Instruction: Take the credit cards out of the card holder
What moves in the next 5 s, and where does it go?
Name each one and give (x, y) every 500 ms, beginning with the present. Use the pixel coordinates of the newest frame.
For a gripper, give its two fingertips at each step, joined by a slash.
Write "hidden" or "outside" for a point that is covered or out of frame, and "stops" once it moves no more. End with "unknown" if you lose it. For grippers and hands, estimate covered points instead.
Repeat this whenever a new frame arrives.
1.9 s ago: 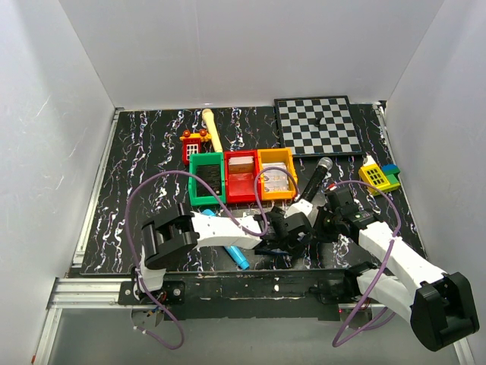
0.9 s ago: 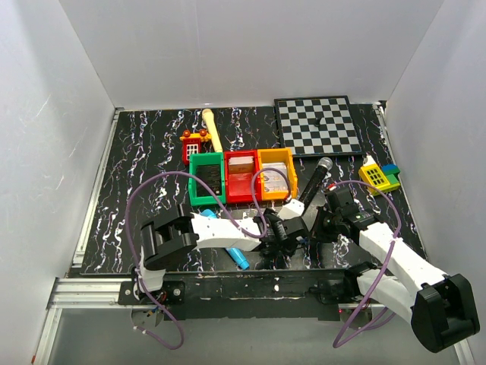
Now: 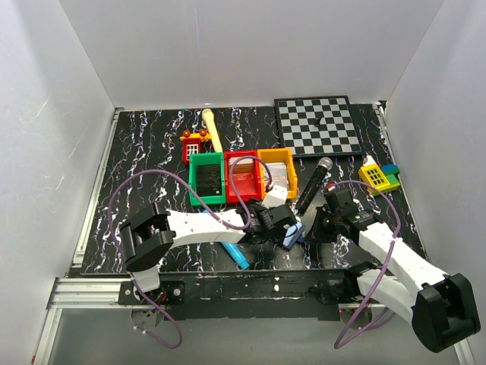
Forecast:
blue card holder: (282, 230) (281, 231) (284, 232) (287, 230) (289, 229) stops
robot's left gripper: (255, 222)/(277, 229) (246, 215)/(268, 221) (262, 215)/(281, 223) (266, 221)/(281, 229) (269, 219)/(282, 225) (274, 228)/(280, 231) (271, 229)/(275, 230) stops
robot's right gripper: (308, 237)/(308, 237) (308, 238)/(308, 238) (316, 235)/(316, 235) (318, 225)/(321, 225) (311, 218)/(323, 219) (291, 219)/(297, 221) (284, 220)/(290, 223) (285, 226)/(291, 229) stops

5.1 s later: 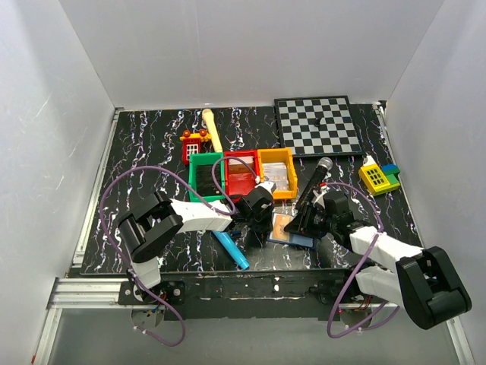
gold credit card: (283, 228) (282, 226) (283, 226) (284, 227) (285, 226) (286, 226) (286, 226) (287, 225) (289, 226) (291, 226) (294, 226)

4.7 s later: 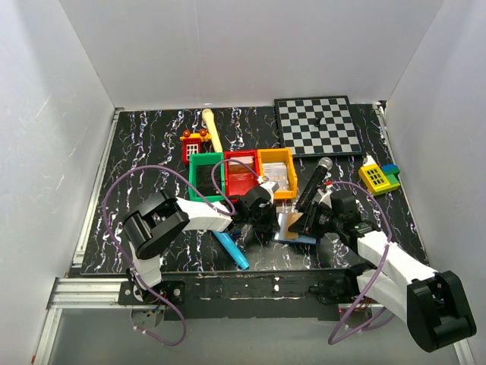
gold credit card: (292, 226) (295, 227) (297, 227) (298, 226) (302, 222) (290, 230) (273, 241) (261, 249) (258, 248) (250, 243) (250, 241)
robot's left gripper: (280, 229)/(280, 229) (280, 230)/(280, 230) (280, 230)/(280, 230) (280, 230)/(280, 230) (279, 230)/(279, 230) (266, 224)/(278, 227) (236, 200)/(252, 209) (250, 227)/(252, 242) (251, 243)/(251, 243) (242, 240)/(242, 240) (241, 236)/(241, 236)
robot's right gripper: (289, 227)/(292, 228) (291, 228)/(293, 229) (294, 228)/(295, 228) (296, 229)/(296, 229) (301, 226)/(301, 226) (307, 215)/(307, 215) (276, 239)/(276, 239) (261, 254)/(261, 254) (259, 253)/(259, 252) (257, 226)/(261, 214) (250, 231)/(252, 223)

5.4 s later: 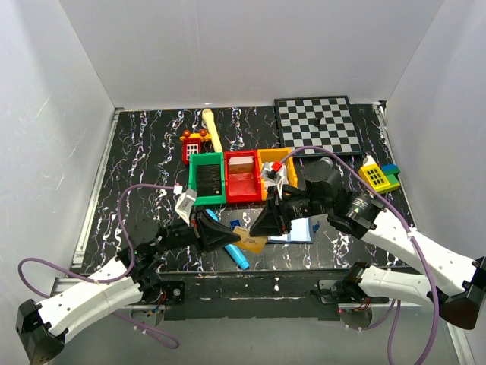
gold credit card: (250, 240) (250, 240) (250, 241) (255, 226) (264, 197) (257, 186) (248, 175) (242, 167) (242, 166) hidden hidden
robot's left gripper: (241, 236)/(241, 236) (241, 236)/(241, 236) (242, 237)/(242, 237) (214, 207)/(224, 217) (184, 205)/(197, 208) (187, 204)/(202, 208) (188, 206)/(203, 210) (188, 207)/(203, 210) (190, 207)/(206, 210) stops
robot's right gripper: (250, 233)/(251, 230) (250, 234)/(251, 230) (250, 232)/(250, 232) (256, 211)/(256, 211) (268, 190)/(268, 190) (254, 176)/(254, 176) (241, 168)/(241, 168) (241, 164)/(241, 164) (240, 168)/(240, 168) stops

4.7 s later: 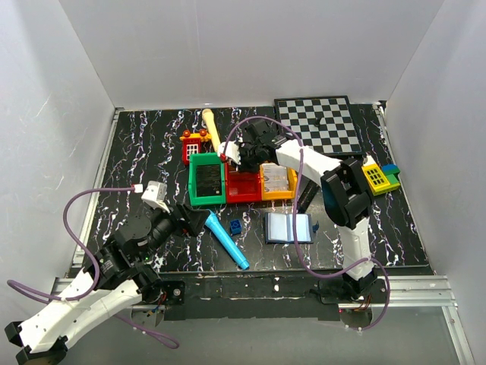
green bin: (207, 179) (207, 179) (207, 179) (207, 179) (207, 179) (207, 179) (206, 176) (206, 171) (206, 165) (206, 163) (206, 161)
red bin: (242, 176) (242, 176) (242, 176) (242, 176) (242, 176) (242, 176) (242, 175) (241, 171) (240, 169) stops
red and yellow block toy: (194, 145) (194, 145) (194, 145) (194, 145) (194, 145) (194, 145) (193, 144) (193, 141) (191, 136) stops
robot's right gripper: (239, 171)/(239, 171) (239, 172)/(239, 172) (238, 171)/(238, 171) (238, 171)/(238, 171) (239, 170)/(239, 168) (238, 166)/(239, 163) (240, 164)/(240, 161) (239, 165)/(242, 156) (242, 156)/(245, 145) stops

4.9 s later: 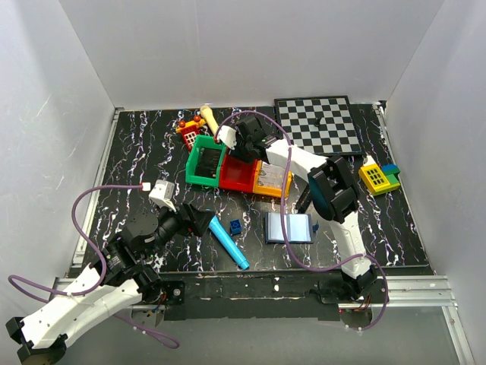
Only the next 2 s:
robot's left gripper: (196, 207)/(214, 211) (196, 207)/(214, 211) (196, 207)/(214, 211) (206, 203)/(225, 203) (200, 197)/(219, 192)
robot's right gripper: (243, 156)/(248, 145) (243, 154)/(247, 143) (249, 137)/(257, 126) (287, 163)/(308, 160) (308, 193)/(328, 192)

